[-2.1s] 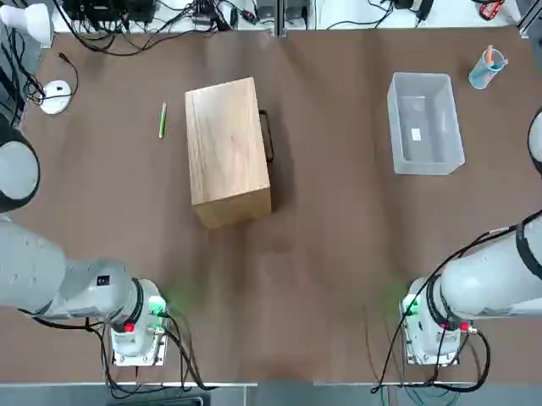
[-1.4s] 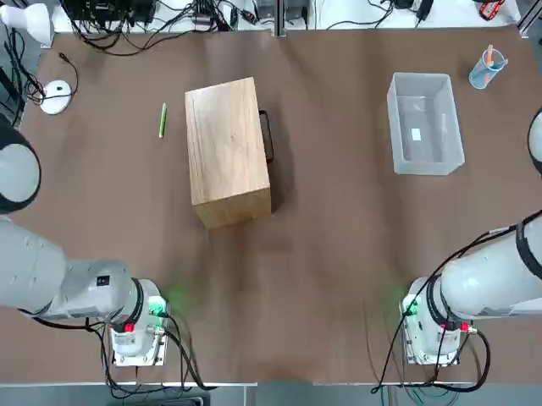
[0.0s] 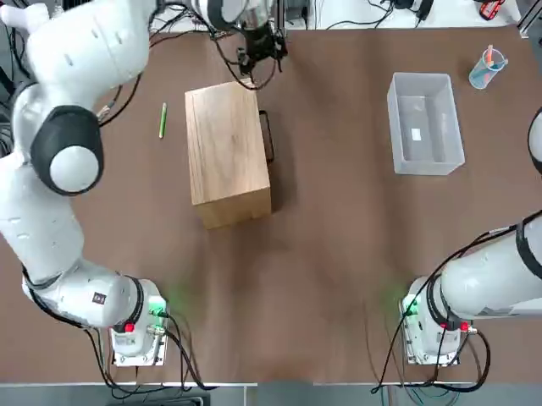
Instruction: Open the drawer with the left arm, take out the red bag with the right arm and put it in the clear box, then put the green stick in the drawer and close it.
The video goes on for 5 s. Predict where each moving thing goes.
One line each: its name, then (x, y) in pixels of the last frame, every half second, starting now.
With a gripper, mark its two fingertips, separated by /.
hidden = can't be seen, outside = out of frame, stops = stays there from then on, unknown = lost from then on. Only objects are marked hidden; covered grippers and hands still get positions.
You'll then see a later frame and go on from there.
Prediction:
wooden drawer with black handle: (238, 144) (238, 144) (238, 144) (238, 144) (241, 143) (248, 142) (255, 141) (263, 140) (271, 139) (277, 138) (278, 138)
red bag: hidden hidden hidden hidden hidden (259, 137) (263, 136) (270, 136) (278, 134) (284, 134) (285, 134)
left gripper: (253, 83)/(280, 72) (265, 112)/(291, 106) (269, 128)/(294, 125) (267, 136)/(291, 133) (271, 139)/(283, 138) (279, 139)/(284, 138) (287, 138)/(292, 137) (295, 137)/(299, 136) (304, 136)/(308, 135) (307, 135)/(316, 133) (301, 131)/(325, 127)

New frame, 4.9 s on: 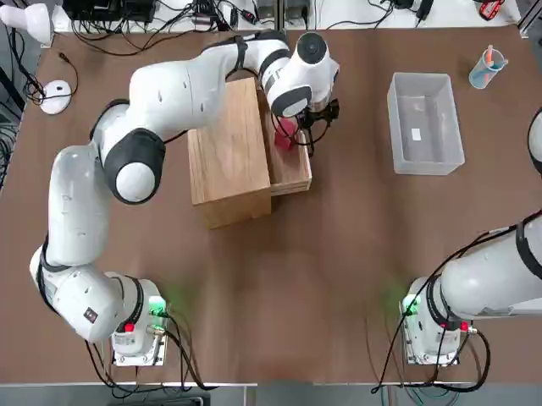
left gripper: (304, 133)/(329, 128) (288, 126)/(313, 122) (257, 86)/(283, 81) (204, 70)/(231, 63) (159, 75)/(184, 71) (140, 95)/(163, 94) (146, 113)/(166, 113) (146, 117)/(166, 116) (153, 121)/(168, 120) (154, 117)/(164, 117) (155, 113)/(161, 113)
right gripper: outside outside outside outside outside (420, 25)/(449, 29) (383, 41)/(410, 52) (340, 70)/(364, 86) (296, 113)/(304, 134) (289, 118)/(294, 137) (282, 123)/(284, 140)

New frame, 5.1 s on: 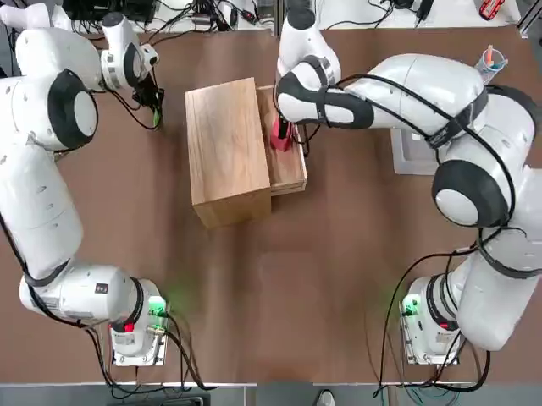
red bag: (281, 134) (281, 135) (282, 136) (284, 138) (275, 142) (279, 131) (287, 115) (296, 100) (353, 77) (404, 73) (424, 84)
green stick: (157, 113) (149, 89) (155, 64) (177, 48) (195, 50) (212, 53) (229, 57) (246, 60) (272, 89) (279, 109) (271, 127)
left gripper: (155, 113)/(160, 113) (147, 90)/(152, 90) (152, 64)/(158, 63) (174, 46)/(180, 44) (191, 47)/(197, 45) (207, 51)/(214, 48) (224, 54)/(231, 52) (241, 58)/(248, 56) (268, 88)/(275, 86) (274, 107)/(283, 105) (258, 98)/(278, 93)
right gripper: (281, 124)/(282, 140) (280, 126)/(280, 142) (281, 129)/(281, 147) (282, 136)/(281, 151) (278, 143)/(279, 156) (284, 131)/(286, 144) (293, 115)/(295, 128) (302, 99)/(304, 112) (353, 68)/(364, 80) (399, 63)/(412, 70) (416, 76)/(432, 78)

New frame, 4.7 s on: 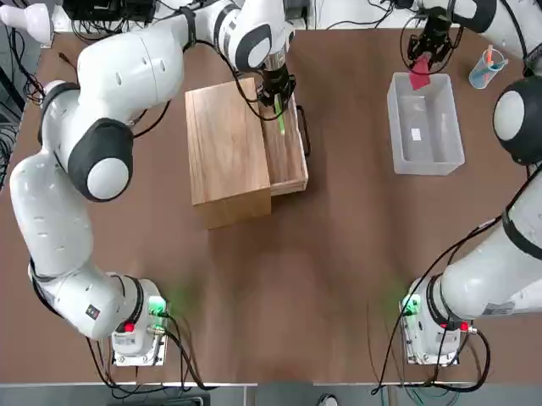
wooden drawer with black handle: (274, 139) (274, 139) (274, 139) (274, 139) (274, 139) (274, 139) (273, 139) (266, 140) (246, 143) (238, 144) (238, 144)
red bag: (419, 74) (427, 90) (426, 92) (426, 95) (425, 97) (425, 97) (425, 97) hidden hidden (425, 97) (425, 97)
green stick: (280, 116) (264, 134) (272, 132) (281, 130) (289, 128) (289, 128) (288, 128) (281, 129) hidden hidden hidden
left gripper: (274, 113)/(285, 110) (247, 89)/(273, 82) outside outside outside outside outside outside outside outside outside
right gripper: (413, 65)/(428, 69) (418, 83)/(435, 84) (397, 81)/(416, 84) (377, 80)/(397, 84) (356, 78)/(378, 84) (339, 109)/(345, 113) (319, 127)/(321, 132) (297, 140)/(299, 145) (280, 141)/(282, 147) (306, 120)/(308, 125) (372, 79)/(381, 85)

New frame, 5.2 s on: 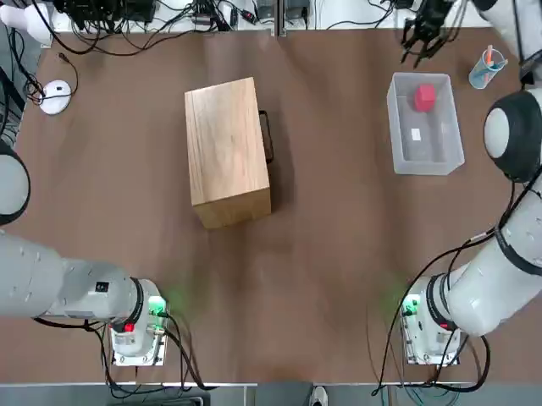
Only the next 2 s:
right gripper: (402, 62)/(415, 68) (414, 26)/(433, 20) outside (447, 14)/(478, 14) (455, 14)/(486, 16)

